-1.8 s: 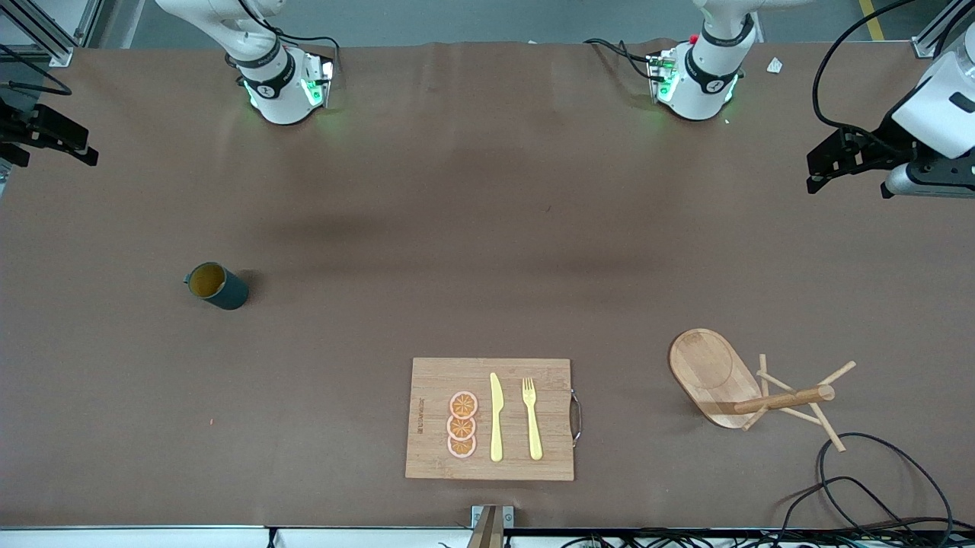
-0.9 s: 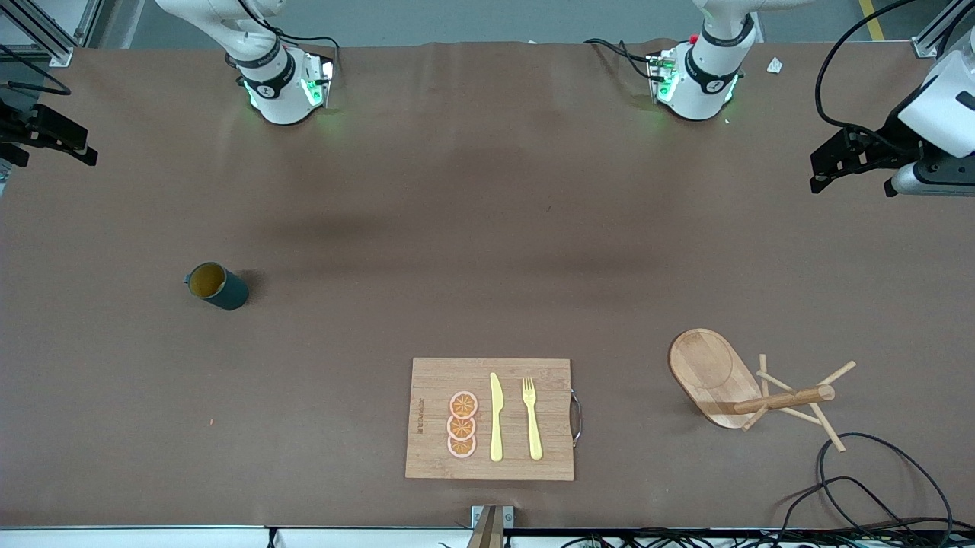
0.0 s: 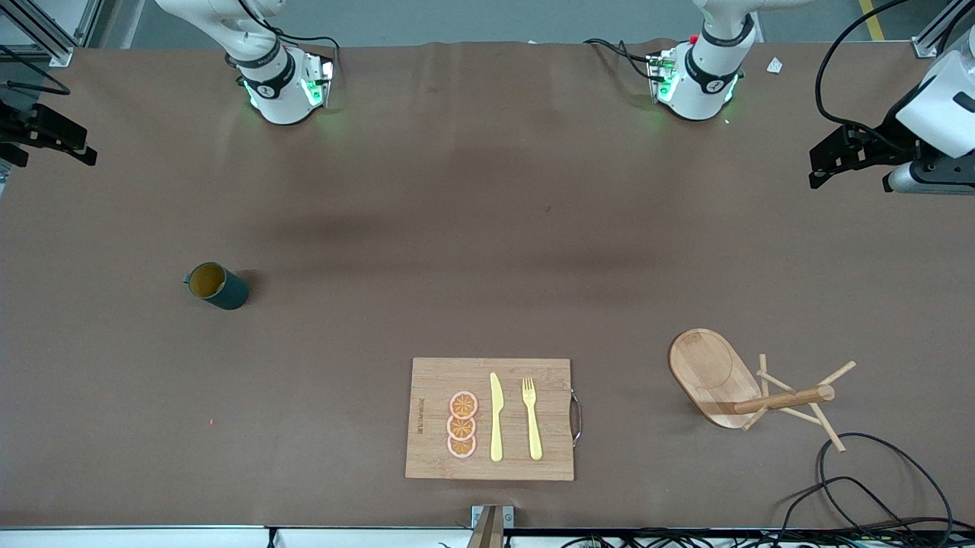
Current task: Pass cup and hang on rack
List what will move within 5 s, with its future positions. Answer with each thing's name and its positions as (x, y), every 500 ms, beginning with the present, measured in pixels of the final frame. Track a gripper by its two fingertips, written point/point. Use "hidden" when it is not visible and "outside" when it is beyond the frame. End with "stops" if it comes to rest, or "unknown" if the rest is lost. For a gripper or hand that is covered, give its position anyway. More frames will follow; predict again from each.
dark teal mug: (218, 286) (218, 286) (218, 286) (218, 286) (218, 286) (218, 286) (218, 286) (218, 286) (218, 286) (226, 283) (286, 268)
robot's right gripper: (28, 161)/(92, 159) (28, 161)/(92, 159) (29, 161)/(92, 159) (29, 161)/(92, 159) (26, 161)/(90, 159) (44, 197)/(101, 198) (105, 267)/(154, 257) (153, 296)/(191, 274) (182, 300)/(209, 283) (205, 287)/(206, 286) (255, 274)/(258, 273)

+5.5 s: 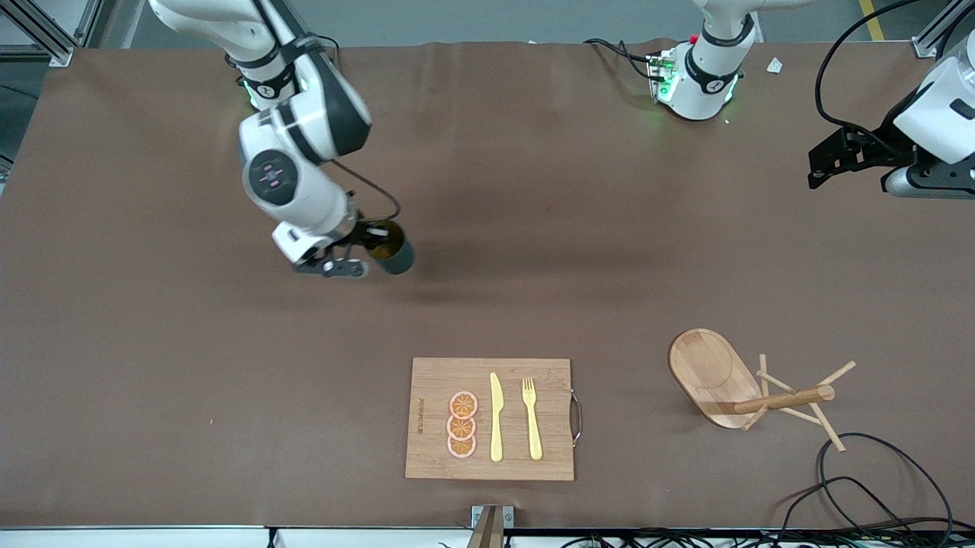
dark teal mug: (388, 247) (444, 247) (494, 247) stops
robot's left gripper: (813, 184)/(880, 186) (805, 193)/(871, 196) (793, 204)/(857, 208) (778, 214)/(842, 220) (694, 213)/(754, 212) (598, 218)/(653, 210) (515, 213)/(561, 197) (478, 198)/(516, 182) (473, 211)/(508, 199) (470, 218)/(506, 209) (482, 229)/(518, 222)
robot's right gripper: (372, 243)/(374, 243) (452, 230)/(454, 230) (479, 236)/(481, 237) (470, 233)/(493, 242) (399, 227)/(444, 234) (224, 264)/(273, 256) (98, 260)/(149, 250) (58, 259)/(114, 250) (51, 254)/(107, 246) (36, 241)/(95, 236) (12, 210)/(76, 209)

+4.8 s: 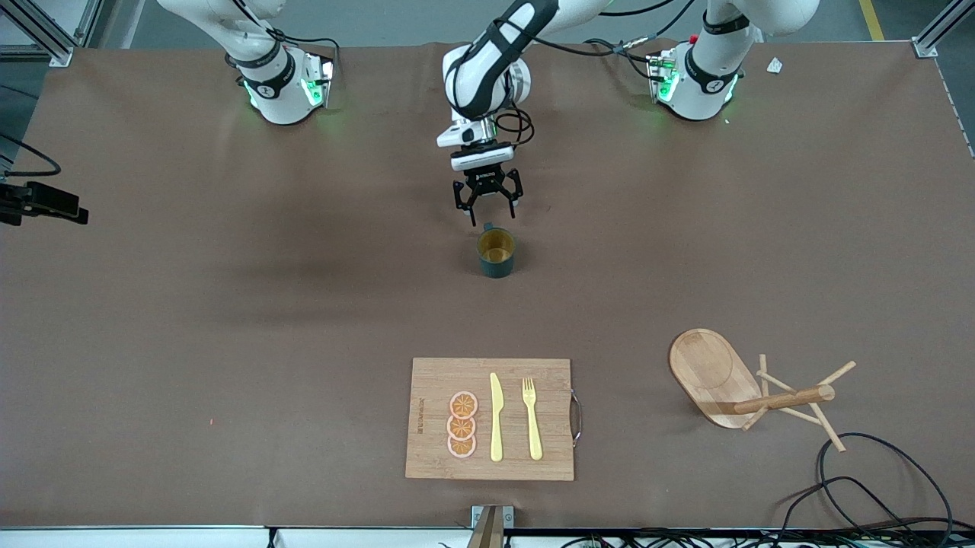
dark teal mug: (495, 253) (495, 253) (497, 254) (495, 260) (487, 253) (481, 242) (515, 267) (592, 299) (671, 314) (715, 336) (732, 356)
robot's left gripper: (477, 225)/(512, 218) (483, 233)/(517, 228) (486, 237)/(511, 233) (488, 243)/(497, 241) (478, 237)/(487, 235) (463, 223)/(472, 219) (501, 250)/(508, 243) (588, 289)/(590, 278) (690, 305)/(692, 294) (735, 334)/(734, 322) (752, 351)/(750, 340)
robot's right gripper: (21, 218)/(83, 217) outside/(64, 196) outside/(57, 191) outside/(59, 188) outside/(64, 188) (17, 180)/(83, 180) (30, 167)/(94, 167) stops

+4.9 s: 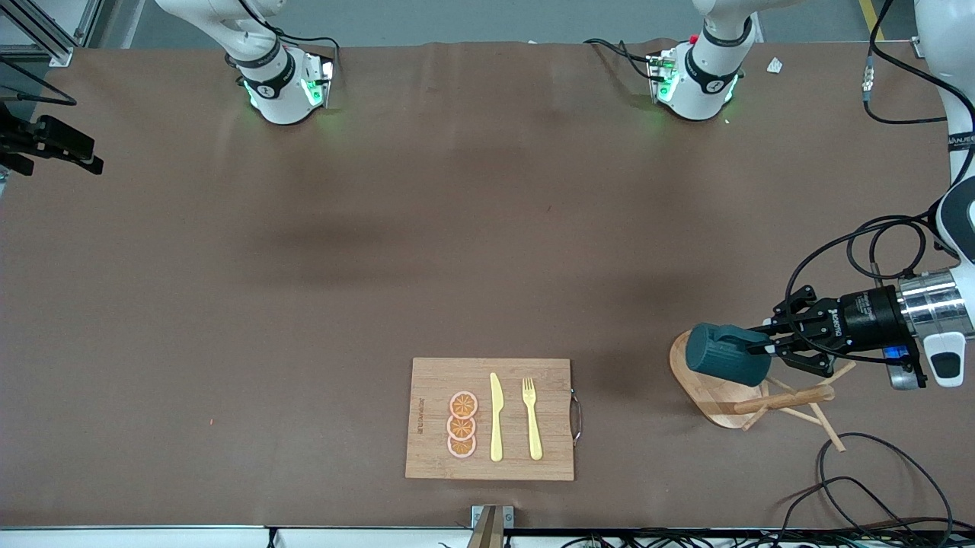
dark teal mug: (730, 355) (739, 359) (747, 364) (754, 368) (762, 373) (764, 377) (759, 390) stops
robot's left gripper: (750, 350)/(748, 338) (757, 355)/(756, 344) (772, 361)/(770, 350) (783, 368)/(781, 358) (787, 370)/(785, 360) (788, 373)/(785, 363) (795, 386)/(789, 359) (830, 380)/(817, 334) (807, 285)/(832, 252) (780, 225)/(838, 209) (809, 188)/(875, 182)

